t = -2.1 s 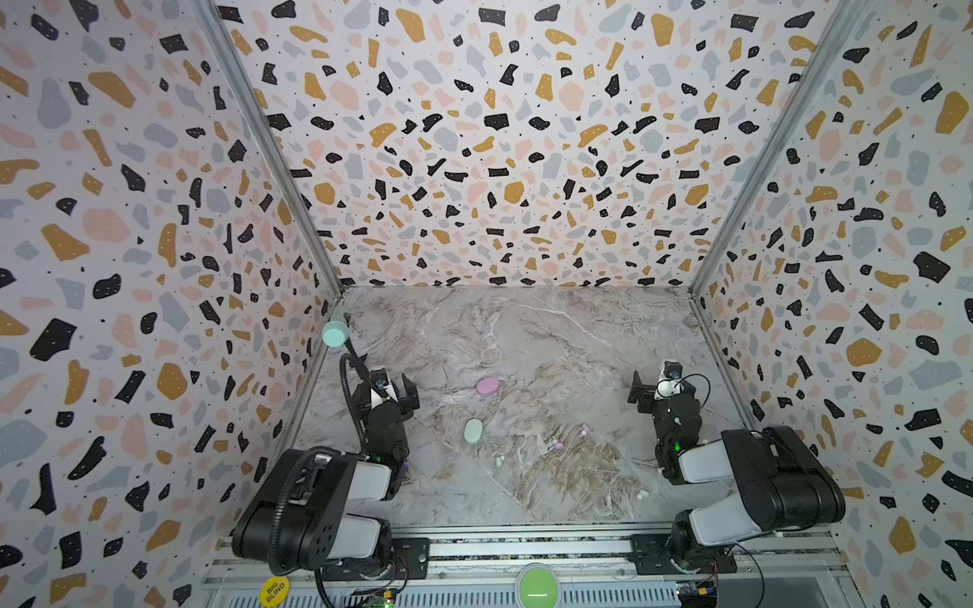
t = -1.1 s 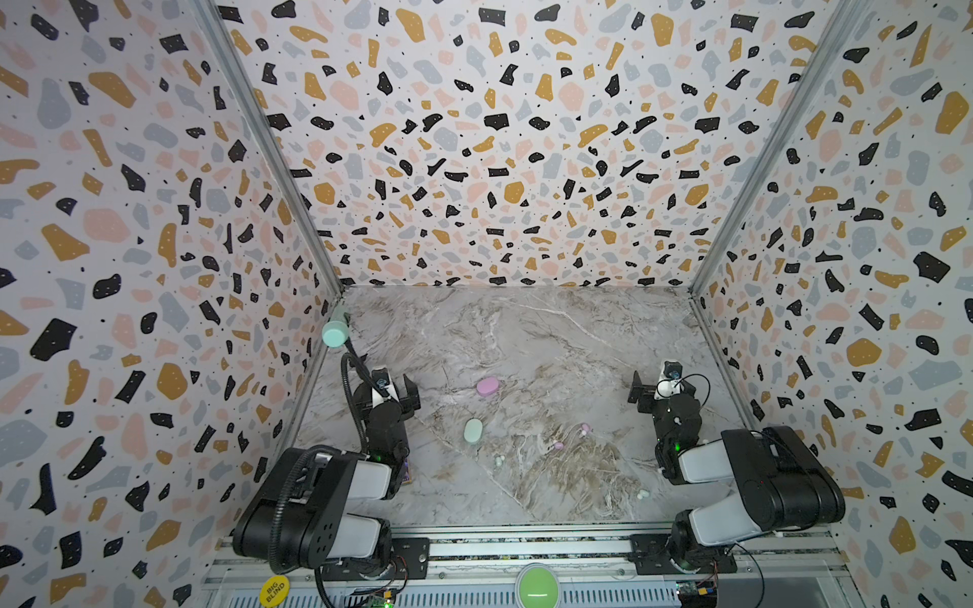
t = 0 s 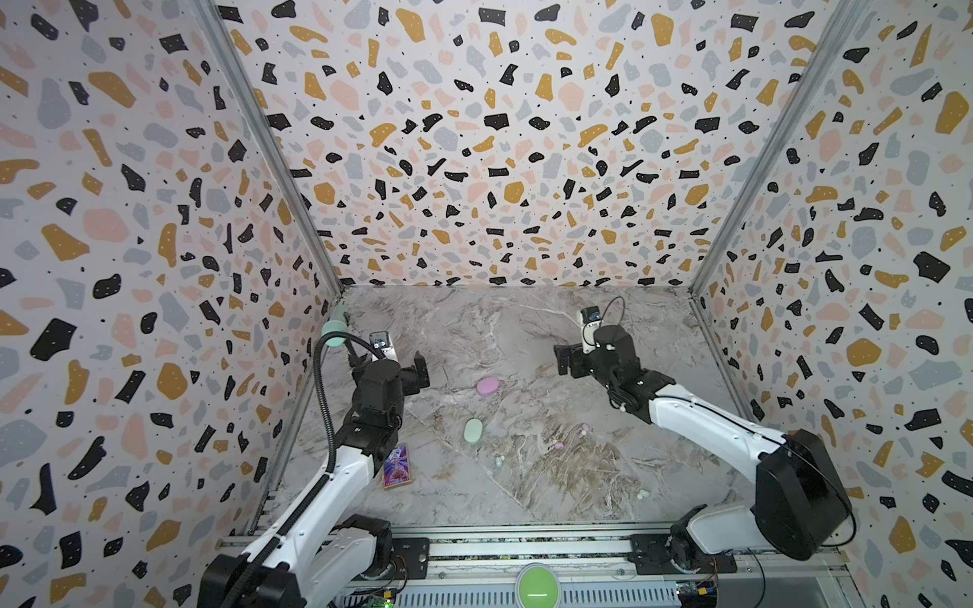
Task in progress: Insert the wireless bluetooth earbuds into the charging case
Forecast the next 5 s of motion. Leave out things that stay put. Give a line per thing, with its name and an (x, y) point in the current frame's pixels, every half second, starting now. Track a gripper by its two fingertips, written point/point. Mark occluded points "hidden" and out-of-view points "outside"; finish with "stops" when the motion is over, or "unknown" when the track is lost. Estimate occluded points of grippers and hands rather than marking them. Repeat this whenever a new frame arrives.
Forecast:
robot's left gripper: (373, 360)/(416, 354) (397, 385)/(436, 377) (403, 388)/(440, 380) (403, 388)/(441, 380) (404, 388)/(441, 380) (404, 388)/(441, 381) (404, 388)/(441, 381) (404, 388)/(441, 381) (407, 389)/(444, 382) (443, 386)/(481, 392) (503, 393)/(533, 420)
robot's right gripper: (559, 346)/(595, 339) (491, 376)/(521, 366) (476, 385)/(502, 374) (474, 386)/(499, 375) (475, 389)/(498, 378) (475, 391)/(498, 380) (477, 393)/(497, 383) (477, 393)/(496, 383) (486, 392)/(505, 383) (518, 390)/(539, 382) (552, 391)/(574, 385)

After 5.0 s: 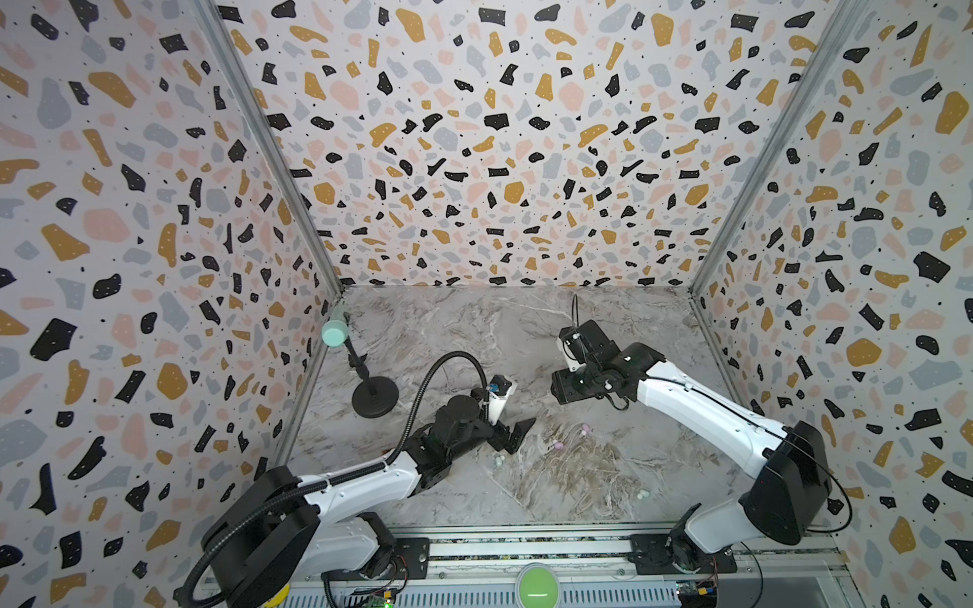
robot's left gripper: (503, 393)/(533, 420) (543, 393)/(565, 430) (554, 390)/(572, 424) (558, 393)/(573, 423) (559, 395)/(571, 418) (560, 395)/(570, 415) (560, 397)/(569, 414) (562, 397)/(570, 414) (561, 400)/(569, 417) (552, 406)/(560, 423) (555, 422)/(561, 440)
robot's right gripper: (552, 391)/(575, 385) (560, 395)/(583, 390) (554, 402)/(577, 397) (549, 405)/(571, 399) (547, 405)/(569, 400) (547, 406)/(569, 401) (548, 407)/(569, 402) (545, 405)/(572, 400) (549, 399)/(580, 393) (567, 403)/(596, 390) (570, 430)/(588, 403)

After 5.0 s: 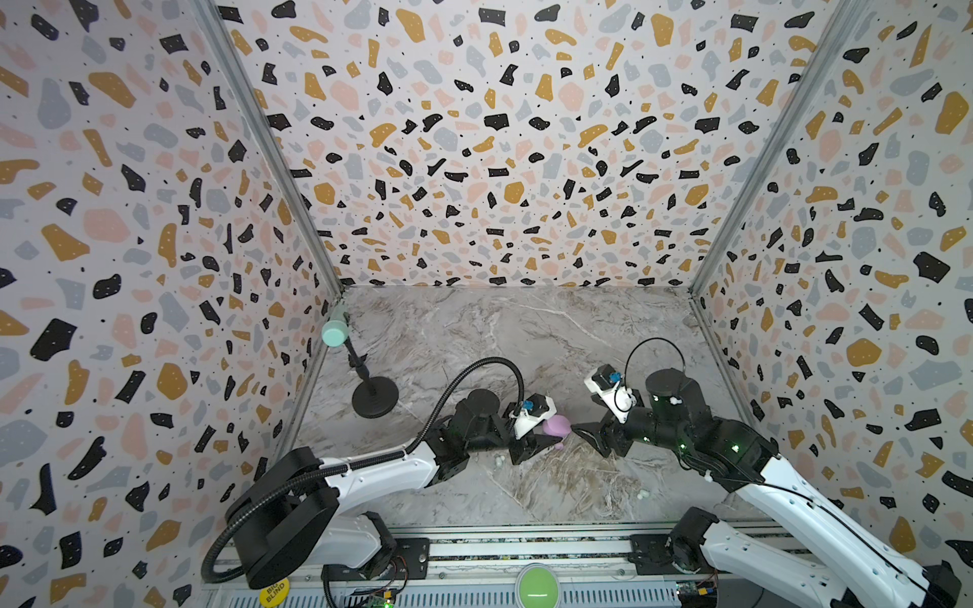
pink charging case: (556, 426) (557, 428) (556, 427) (555, 425) (556, 425) (559, 427) (551, 418) (541, 407) (537, 405) stops
robot's left gripper: (555, 422)/(561, 440) (557, 424)/(562, 442) (557, 424)/(562, 442) (555, 422)/(561, 441) (553, 422)/(559, 440) (561, 426)/(566, 445) (552, 423)/(558, 440) (540, 408)/(548, 425) stops
robot's right gripper: (572, 428)/(590, 401) (557, 441)/(572, 413) (559, 437)/(575, 411) (559, 434)/(576, 409) (562, 425)/(579, 402) (564, 413)/(585, 390) (564, 415)/(589, 389) (580, 403)/(609, 390) (575, 430)/(600, 430) (574, 430)/(595, 433) (568, 426)/(589, 431)

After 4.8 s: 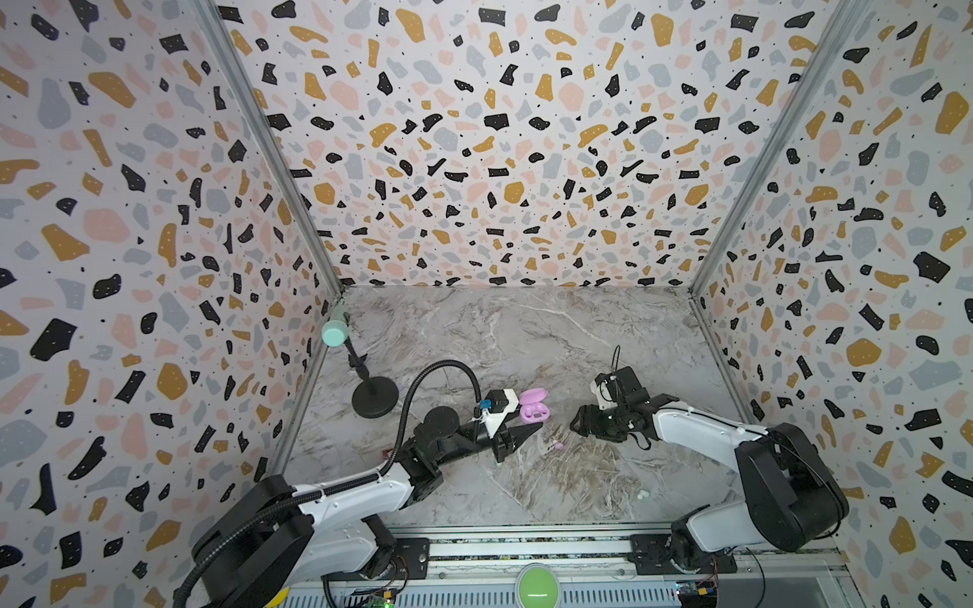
robot's right gripper: (571, 427)/(591, 432) (567, 427)/(587, 432) (560, 423)/(580, 428) (563, 416)/(582, 420) (557, 420)/(576, 423) (560, 420)/(579, 421) (565, 420)/(579, 420) (565, 424)/(577, 423) (569, 425)/(576, 425) (570, 424)/(575, 424) (578, 402)/(582, 402)

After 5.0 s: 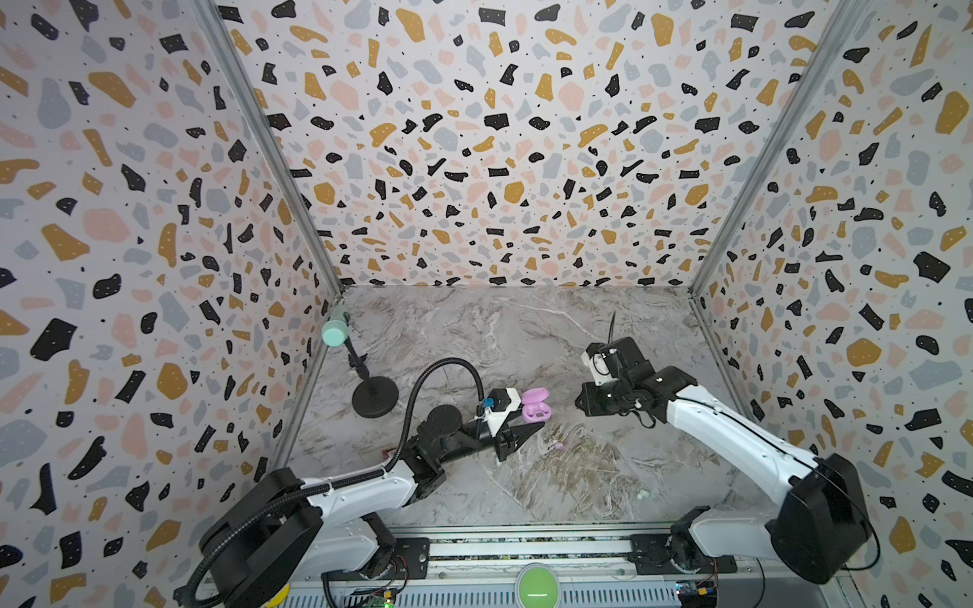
pink charging case: (535, 404) (551, 402) (559, 406) (560, 409) (561, 410) (561, 409) (560, 409) (548, 398) (531, 386) (521, 386) (518, 388)
pink earbud: hidden hidden (572, 415) (569, 416) (565, 416) (563, 416) (562, 416) (551, 404) (535, 392) (525, 392) (523, 394)
robot's left gripper: (535, 407)/(544, 424) (552, 405)/(559, 422) (561, 409)/(566, 427) (564, 413)/(568, 432) (564, 413)/(568, 432) (564, 413)/(568, 432) (563, 412)/(568, 431) (553, 402)/(559, 420) (530, 382)/(539, 399) (519, 388)/(529, 404) (518, 389)/(528, 405)
robot's right gripper: (577, 404)/(581, 403) (586, 405)/(589, 404) (576, 416)/(578, 415) (567, 413)/(569, 411) (565, 415)/(566, 413) (564, 414)/(568, 410) (564, 412)/(570, 405) (574, 415)/(583, 406) (568, 449)/(584, 442) (552, 455)/(572, 447) (552, 452)/(573, 441)

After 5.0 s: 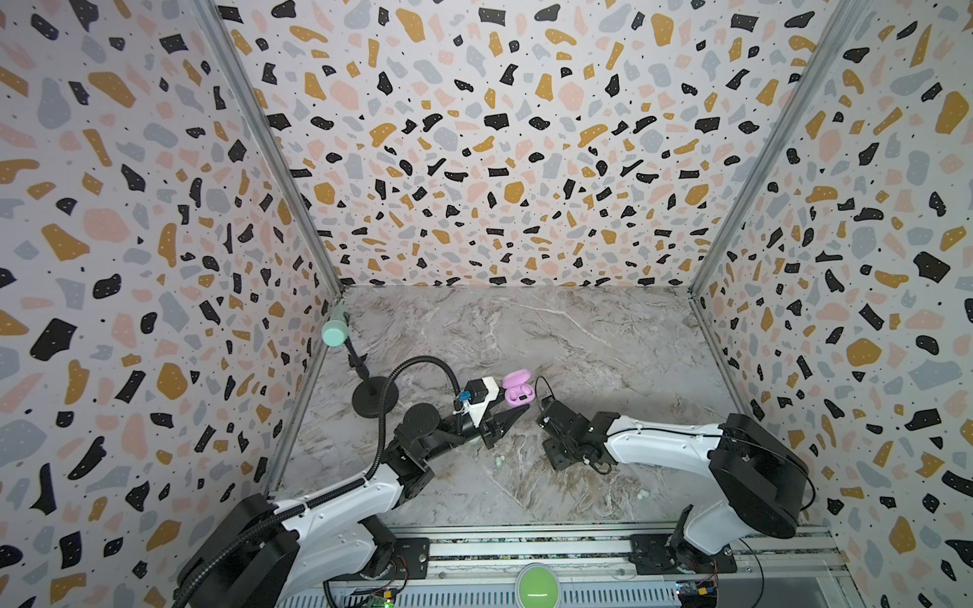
robot's right gripper: (551, 452)/(572, 442) (557, 445)/(578, 433) (567, 436)/(588, 425) (571, 430)/(593, 420) (559, 424)/(582, 422) (549, 430)/(571, 430) (543, 425)/(564, 425) (549, 422)/(564, 421) (558, 423)/(570, 423) stops

